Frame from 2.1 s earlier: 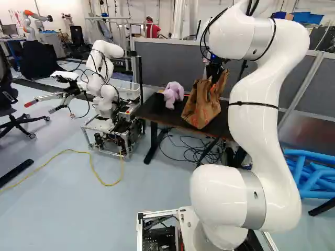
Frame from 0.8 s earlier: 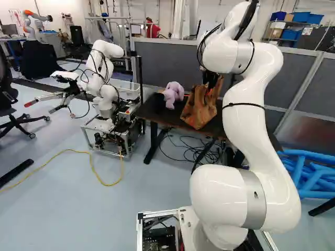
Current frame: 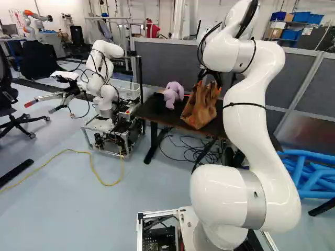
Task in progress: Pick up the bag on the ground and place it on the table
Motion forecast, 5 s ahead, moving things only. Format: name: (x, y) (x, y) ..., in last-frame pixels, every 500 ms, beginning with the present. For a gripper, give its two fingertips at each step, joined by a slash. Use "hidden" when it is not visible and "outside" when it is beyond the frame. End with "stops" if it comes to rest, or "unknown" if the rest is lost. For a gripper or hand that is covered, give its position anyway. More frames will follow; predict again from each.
brown paper bag: (200, 106) (200, 106) (200, 106) (200, 106) (200, 106) (200, 106) (199, 104) (197, 100) (195, 98) stops
robot's right gripper: (201, 88)/(216, 95) (203, 87)/(220, 92) (208, 86)/(227, 91) (211, 88)/(231, 94) stops

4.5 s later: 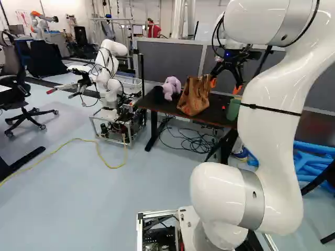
robot's right gripper: (213, 88)/(233, 95) (212, 89)/(232, 96) (209, 90)/(228, 98) (204, 92)/(223, 101) (198, 94)/(217, 103) (191, 97)/(210, 106) (184, 101)/(204, 108) (179, 104)/(200, 109) (176, 108)/(198, 110) (174, 110)/(196, 111) (173, 112)/(196, 112)

